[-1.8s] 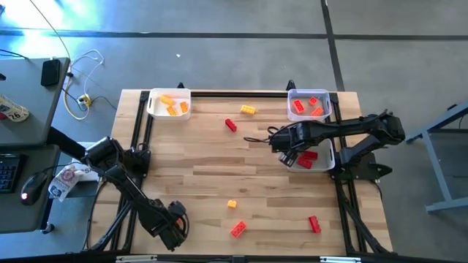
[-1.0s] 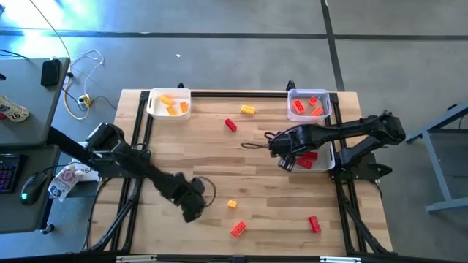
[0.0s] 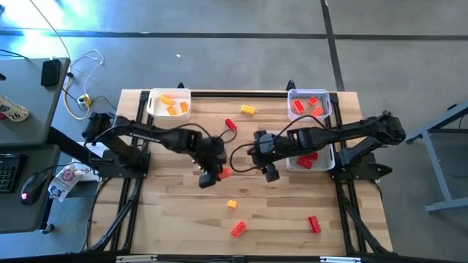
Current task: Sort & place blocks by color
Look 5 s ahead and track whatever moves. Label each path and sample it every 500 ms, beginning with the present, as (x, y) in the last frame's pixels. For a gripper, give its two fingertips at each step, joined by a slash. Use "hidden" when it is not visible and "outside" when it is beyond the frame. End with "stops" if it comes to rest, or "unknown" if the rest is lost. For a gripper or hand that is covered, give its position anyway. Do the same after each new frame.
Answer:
orange toy brick: (224, 174) (231, 167) (235, 161) (238, 159) (243, 152) hidden hidden hidden hidden hidden (307, 109)
robot's left gripper: (220, 174)/(220, 179) (231, 169)/(229, 172) (236, 163)/(233, 166) (240, 159)/(236, 163) (244, 145)/(242, 153) (238, 127)/(240, 135) (233, 125)/(235, 133) (231, 126)/(234, 134) (230, 127)/(232, 136) (229, 120)/(228, 130) (226, 113)/(224, 123)
robot's right gripper: (252, 167)/(249, 154) (243, 169)/(238, 156) (238, 169)/(233, 156) (236, 162)/(235, 158) (241, 148)/(241, 144) (261, 123)/(263, 120) (283, 105)/(286, 103) (297, 102)/(300, 101) (305, 106)/(309, 105) (305, 107)/(310, 105) (299, 107)/(307, 104)

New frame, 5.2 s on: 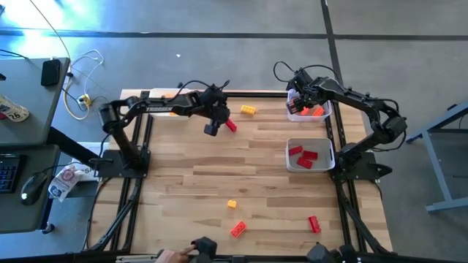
red toy brick: (230, 125) (230, 125) (231, 125) (232, 126) (232, 126) (237, 136) (247, 149) (253, 155) (256, 156) (258, 155) (259, 154)
robot's left gripper: (229, 113)/(226, 122) (229, 118)/(226, 126) (231, 121)/(227, 128) (231, 123)/(228, 129) (229, 124)/(228, 128) (235, 134)/(234, 138) (244, 150)/(243, 154) (252, 155)/(250, 158) (251, 157)/(249, 159) (257, 153)/(255, 156) (257, 156)/(255, 159)
robot's right gripper: (299, 107)/(307, 104) (299, 106)/(307, 103) (299, 106)/(306, 103) (298, 107)/(306, 104) (293, 109)/(301, 106) (279, 126)/(284, 120) (263, 144)/(262, 135) (261, 158)/(258, 148) (262, 158)/(260, 148) (260, 159)/(258, 149) (258, 158)/(257, 154)

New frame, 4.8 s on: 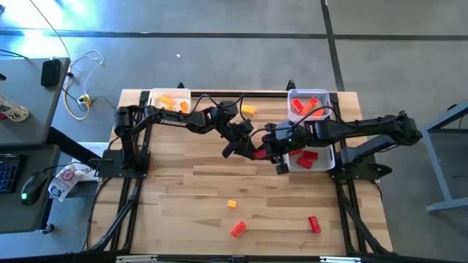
red toy brick: (259, 154) (259, 154) (266, 153) (278, 156) (290, 160) (301, 163) stops
robot's left gripper: (258, 155)/(255, 158) (258, 155)/(255, 159) (259, 149)/(257, 155) (257, 140)/(256, 147) (246, 136)/(247, 144) (243, 117)/(244, 126) (235, 121)/(236, 129) (228, 123)/(229, 132) (220, 123)/(221, 132) (213, 118)/(215, 127) (213, 118)/(215, 127)
robot's right gripper: (258, 158)/(257, 151) (259, 159)/(258, 154) (266, 155)/(266, 152) (288, 152)/(290, 149) (308, 153)/(310, 151) (310, 158)/(315, 153) (300, 155)/(306, 149) (282, 142)/(286, 134) (266, 122)/(271, 114) (260, 95)/(266, 87) (253, 96)/(259, 88)

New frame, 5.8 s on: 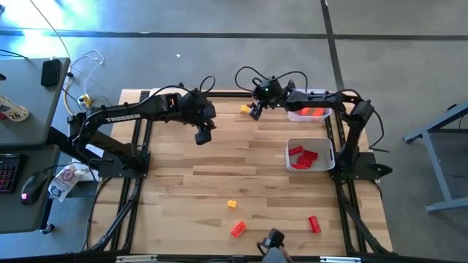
long yellow toy brick: (248, 110) (248, 110) (248, 110) (247, 111) (245, 116) (241, 121) (233, 123) (229, 122) (226, 119) (225, 117) (217, 115)
robot's left gripper: (214, 118)/(215, 127) (214, 118)/(215, 128) (214, 118)/(216, 128) (214, 118)/(216, 128) (213, 118)/(216, 126) (209, 110)/(213, 117) (214, 115)/(217, 119) (220, 118)/(223, 122) (223, 116)/(225, 120) (224, 117)/(224, 119) (213, 113)/(214, 116)
robot's right gripper: (247, 106)/(252, 98) (246, 107)/(251, 99) (249, 114)/(253, 107) (250, 115)/(252, 111) (249, 123)/(250, 119) (245, 123)/(246, 119) (240, 125)/(240, 120) (231, 123)/(232, 117) (229, 121)/(230, 115) (230, 119)/(230, 114) (233, 128)/(235, 115)

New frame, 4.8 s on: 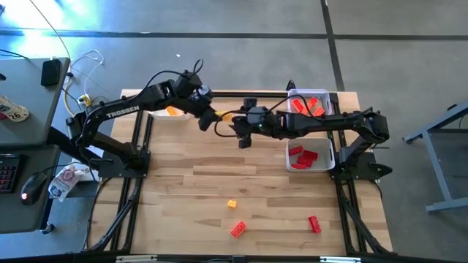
long yellow toy brick: (224, 116) (207, 114) (191, 113) (175, 111) stops
robot's left gripper: (220, 116)/(221, 119) (195, 104)/(197, 107) (177, 102)/(180, 104) (176, 104)/(178, 106) (178, 108)/(180, 110) (178, 109)/(182, 112) (174, 106)/(181, 112) stops
robot's right gripper: (230, 125)/(231, 113) (235, 143)/(236, 130) (237, 164)/(235, 151) (253, 178)/(251, 166) (273, 189)/(274, 176) (289, 199)/(293, 186) (306, 204)/(312, 193) (309, 216)/(318, 207) (311, 221)/(322, 214) (309, 226)/(320, 220) (311, 224)/(319, 220)

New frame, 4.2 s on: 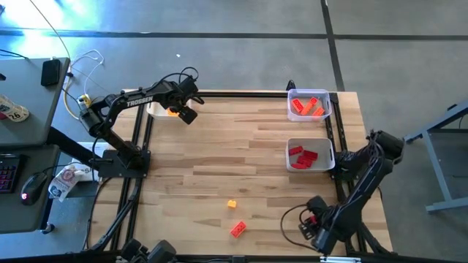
red toy brick: (314, 224) hidden hidden hidden hidden hidden hidden (297, 162) stops
robot's left gripper: (176, 107)/(182, 113) (176, 107)/(182, 113) (176, 104)/(182, 109) (181, 106)/(188, 112) (190, 115)/(195, 122) (200, 123)/(204, 132) (217, 146)/(218, 155) (222, 162)/(221, 171) (227, 178)/(225, 187) (230, 186)/(227, 196) (230, 194)/(226, 203)
robot's right gripper: (311, 223)/(322, 217) (309, 226)/(320, 220) (312, 222)/(315, 220) (308, 215)/(310, 213) (302, 199)/(304, 197) (298, 174)/(301, 171) (305, 149)/(307, 147) (303, 153)/(305, 151) (300, 153)/(303, 151) (299, 158)/(302, 154) (298, 152)/(302, 147)

